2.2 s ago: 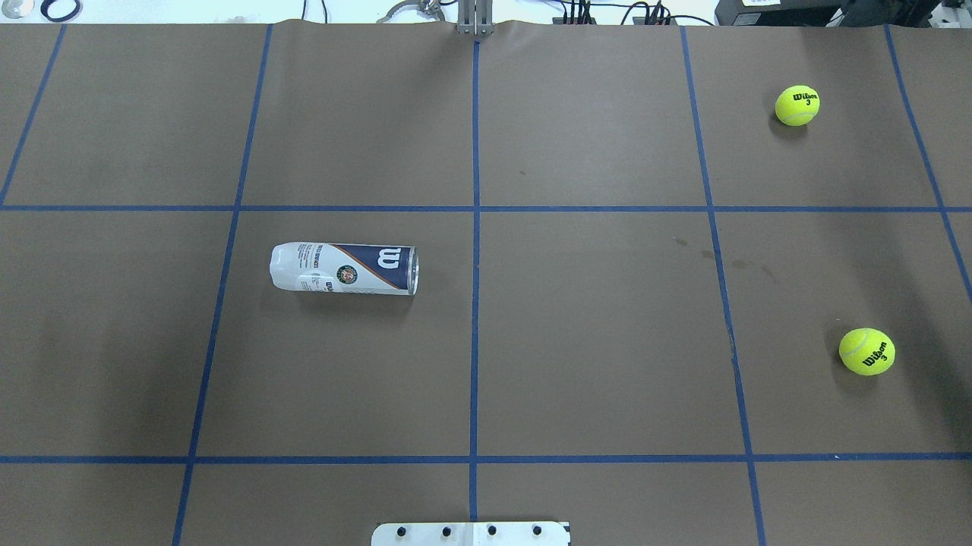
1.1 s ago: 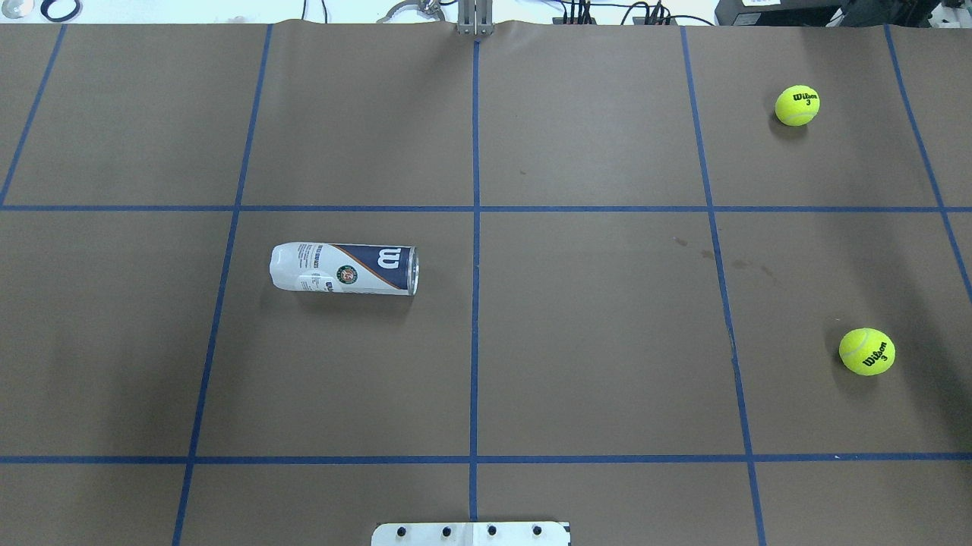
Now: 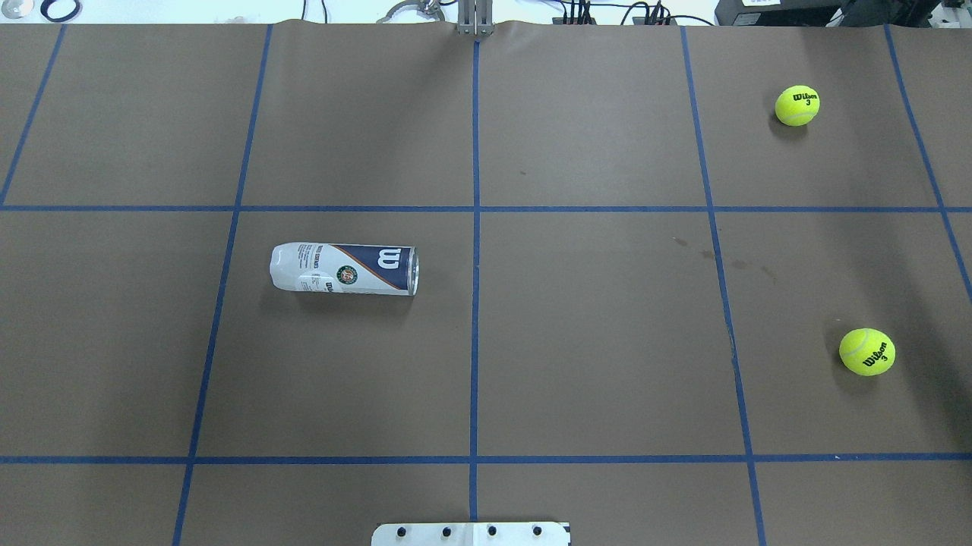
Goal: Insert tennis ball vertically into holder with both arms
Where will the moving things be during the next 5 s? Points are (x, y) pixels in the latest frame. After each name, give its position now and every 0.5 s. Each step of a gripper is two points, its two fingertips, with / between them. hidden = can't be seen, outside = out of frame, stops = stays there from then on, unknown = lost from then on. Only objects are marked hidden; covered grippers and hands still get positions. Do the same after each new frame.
robot's left gripper: outside (41, 146)/(83, 176) (104, 139)/(145, 169) (151, 147)/(191, 179) (243, 155)/(282, 196) (341, 181)/(371, 232) (372, 181)/(393, 236) (379, 189)/(397, 245) (388, 196)/(402, 253) (394, 214)/(401, 272) (403, 221)/(399, 281)

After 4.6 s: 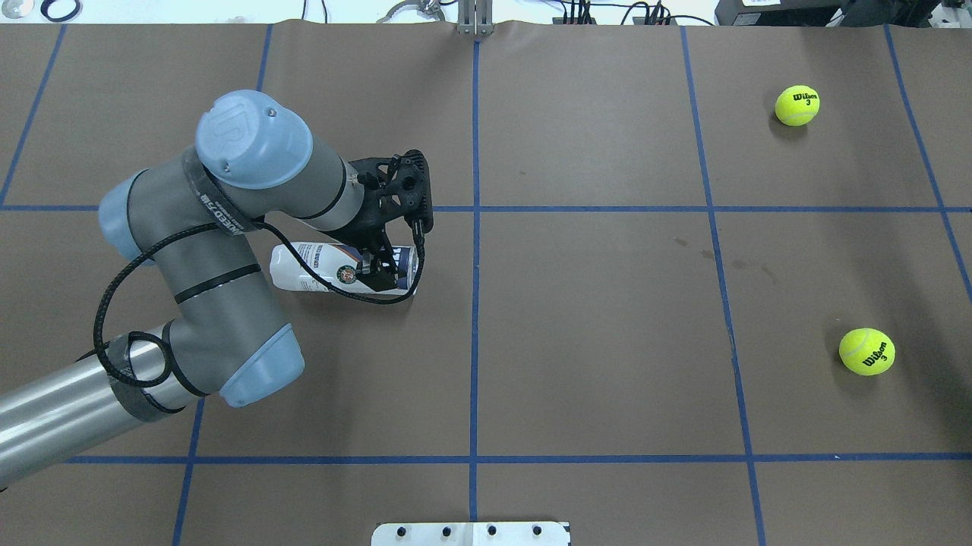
white and blue tennis ball can: (345, 268) (345, 268) (345, 268) (345, 268) (345, 268) (345, 268) (345, 268) (345, 267) (363, 253) (406, 233) (463, 207)
robot's left gripper: (395, 215)/(399, 274) (406, 221)/(401, 281) (418, 231)/(412, 289) (412, 232)/(406, 288) (408, 237)/(403, 293) (408, 239)/(402, 295) (412, 240)/(407, 294) (412, 241)/(407, 293) (420, 237)/(416, 283) (454, 187)/(460, 239) (495, 145)/(518, 198)

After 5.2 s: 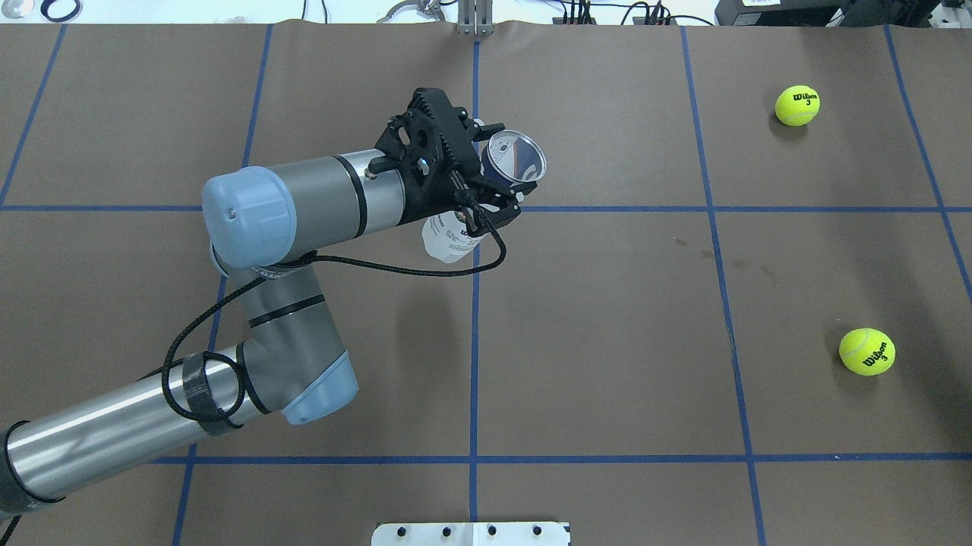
white and blue tennis ball can: (481, 196) (501, 186) (503, 203) (467, 227) (464, 242) (465, 246) (468, 251) (470, 255) stops
robot's left gripper: (501, 134)/(528, 186) (499, 122)/(529, 172) (490, 145)/(520, 193) (449, 174)/(475, 221) (449, 196)/(473, 244) (451, 198)/(475, 247) (454, 205)/(478, 253) (456, 207)/(480, 255) stops
robot's right gripper: outside outside (966, 204)/outside (938, 206)/outside (928, 207)/(970, 201) (926, 207)/(969, 200) (923, 210)/(965, 202) (919, 213)/(961, 205) (918, 213)/(960, 205) (915, 217)/(957, 208) (877, 256)/(922, 249)

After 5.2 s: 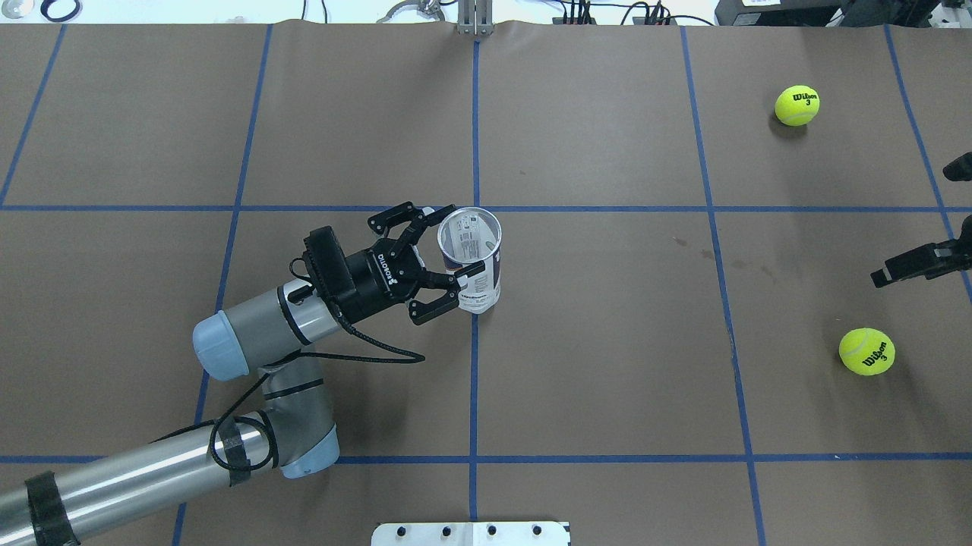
yellow tennis ball: (867, 352) (867, 352) (867, 352) (868, 352) (870, 352) (842, 342) (760, 298) (660, 231) (574, 204) (500, 202) (479, 213)
robot's right gripper: (870, 281)/(916, 273) (840, 325)/(890, 320) (841, 345)/(892, 340) (840, 353)/(890, 347) (843, 354)/(881, 350) (821, 347)/(857, 343) (736, 298)/(773, 303) (633, 223)/(677, 241) (542, 193)/(590, 217) (474, 193)/(523, 216) (452, 205)/(500, 227)

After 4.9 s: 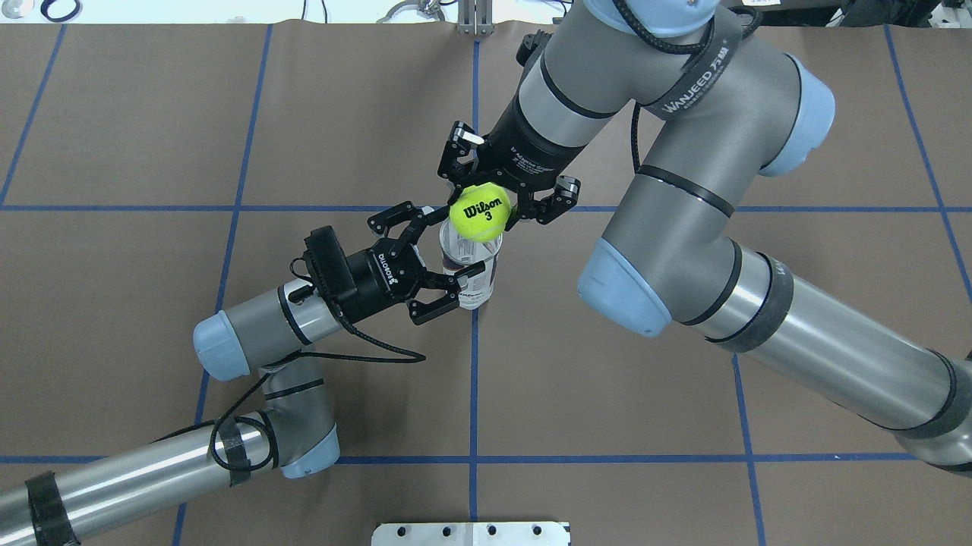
yellow tennis ball: (480, 211) (475, 220) (470, 258) (468, 276) stops
yellow tennis ball: hidden (797, 105) (797, 105) hidden (797, 105) (797, 105) (797, 105) (797, 105) (798, 105) (800, 105) (769, 105)
robot's right gripper: (455, 203)/(503, 225) (448, 212)/(496, 233) (441, 206)/(506, 234) (448, 203)/(515, 231) (553, 170)/(615, 196) (689, 145)/(747, 159) (785, 119)/(840, 121) (790, 104)/(843, 106) (772, 110)/(823, 114) (772, 119)/(822, 121) (766, 104)/(800, 107)

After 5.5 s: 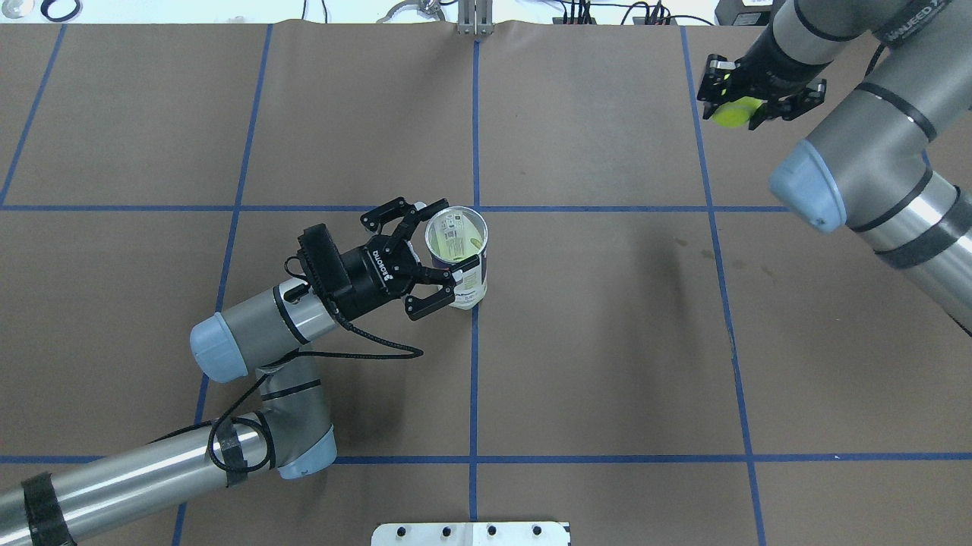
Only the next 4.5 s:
yellow tennis ball: (735, 105) (660, 146) (580, 185) (489, 218) (459, 220) (453, 230) (459, 257) stops
robot's left gripper: (449, 205)/(478, 256) (450, 205)/(478, 255) (450, 205)/(478, 255) (449, 205)/(477, 255) (449, 206)/(477, 255) (449, 206)/(477, 255) (449, 206)/(477, 255) (448, 205)/(477, 256) (431, 185)/(465, 244) (327, 141)/(366, 197)
robot's right gripper: (707, 116)/(747, 125) (606, 170)/(648, 189) (501, 216)/(545, 238) (443, 231)/(488, 252) (432, 228)/(476, 247) (428, 224)/(472, 245) (419, 213)/(486, 244) (419, 213)/(487, 244) (497, 189)/(563, 220) (629, 155)/(692, 177)

